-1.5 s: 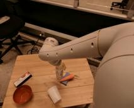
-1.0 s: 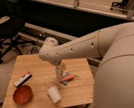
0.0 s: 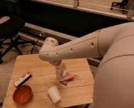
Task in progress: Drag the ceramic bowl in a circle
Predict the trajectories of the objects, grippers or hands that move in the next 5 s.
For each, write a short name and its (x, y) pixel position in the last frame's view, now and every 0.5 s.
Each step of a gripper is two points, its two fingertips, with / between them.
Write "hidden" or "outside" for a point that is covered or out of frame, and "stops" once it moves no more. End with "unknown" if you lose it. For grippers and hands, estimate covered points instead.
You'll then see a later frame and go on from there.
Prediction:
red-brown ceramic bowl: (23, 95) (23, 95) (23, 95) (23, 95) (23, 95) (22, 89) (21, 84) (20, 80) (19, 82) (21, 88) (21, 86)
robot's right gripper: (63, 69)/(49, 62) (63, 69)/(49, 62) (52, 73)/(36, 68) (34, 90)/(13, 91) (37, 97)/(19, 100) (32, 97)/(23, 98) (27, 85)/(26, 85) (25, 79)/(24, 79) (28, 80)/(27, 80) (28, 87)/(27, 88) (27, 86)/(26, 86)

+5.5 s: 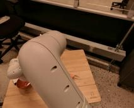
red-brown ceramic bowl: (25, 81) hidden (33, 99) hidden hidden hidden hidden (8, 95) hidden hidden hidden
robot's right gripper: (31, 82)/(30, 83) (44, 78)/(43, 78) (44, 87)/(43, 88) (36, 100)/(36, 101) (22, 107)/outside (15, 104)/(14, 105) (14, 96)/(13, 97) (19, 87)/(18, 87) (33, 81)/(33, 82) (41, 85)/(41, 85) (38, 97)/(38, 98)

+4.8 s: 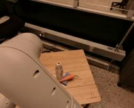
robot's right gripper: (41, 92)/(40, 93) (33, 103)/(32, 105) outside (12, 100)/(11, 101) (12, 89)/(12, 90) (24, 80)/(23, 80) (37, 74)/(36, 75) (43, 78)/(42, 79) (37, 92)/(37, 93) (24, 101)/(23, 102) (13, 97)/(13, 98)

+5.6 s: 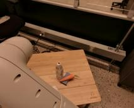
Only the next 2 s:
robot's right gripper: (15, 86)/(14, 87) (25, 78)/(25, 79) (39, 75)/(38, 75) (42, 81)/(41, 82) (37, 91)/(37, 92)

